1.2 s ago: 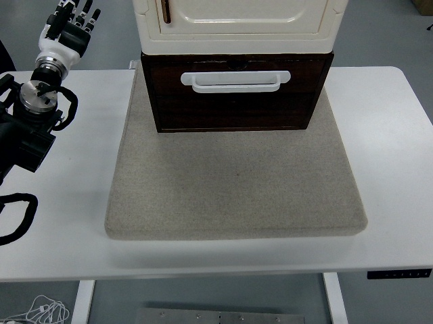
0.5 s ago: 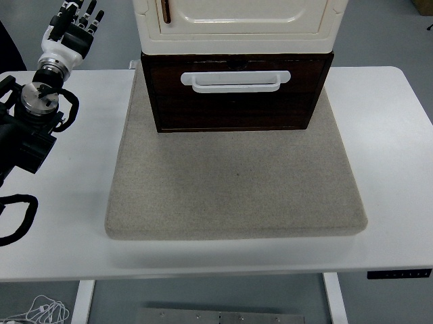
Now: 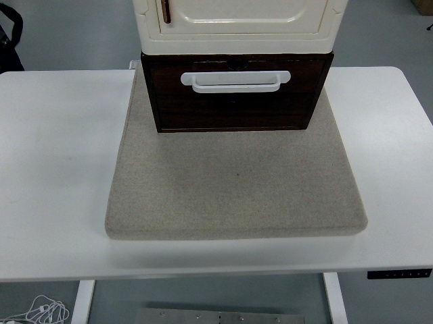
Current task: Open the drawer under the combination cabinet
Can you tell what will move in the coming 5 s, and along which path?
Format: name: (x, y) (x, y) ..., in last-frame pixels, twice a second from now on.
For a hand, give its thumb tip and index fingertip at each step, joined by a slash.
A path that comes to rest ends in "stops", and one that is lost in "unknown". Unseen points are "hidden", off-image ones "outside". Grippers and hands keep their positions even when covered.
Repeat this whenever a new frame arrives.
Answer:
black and white robot hand: outside outside outside (273, 82)/(329, 5) (239, 106)/(288, 46) (214, 118)/(253, 73) (213, 115)/(246, 72) (216, 117)/(246, 75) (219, 119)/(248, 78) (226, 124)/(255, 83) (229, 128)/(259, 88)

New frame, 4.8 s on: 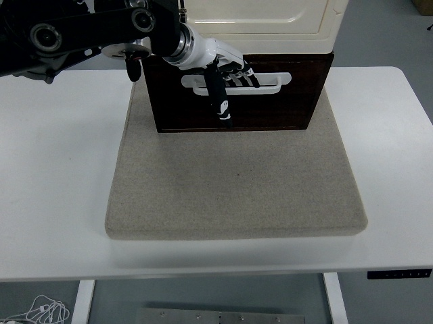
dark wooden drawer with white handle: (237, 80) (239, 82) (240, 86) (240, 91) stops
black and white robot hand: (228, 126)/(258, 86) (230, 131)/(261, 91) (232, 134)/(267, 96) (234, 139)/(273, 103) (235, 142)/(276, 106) (243, 139)/(286, 103) (269, 115)/(315, 74) outside outside outside outside

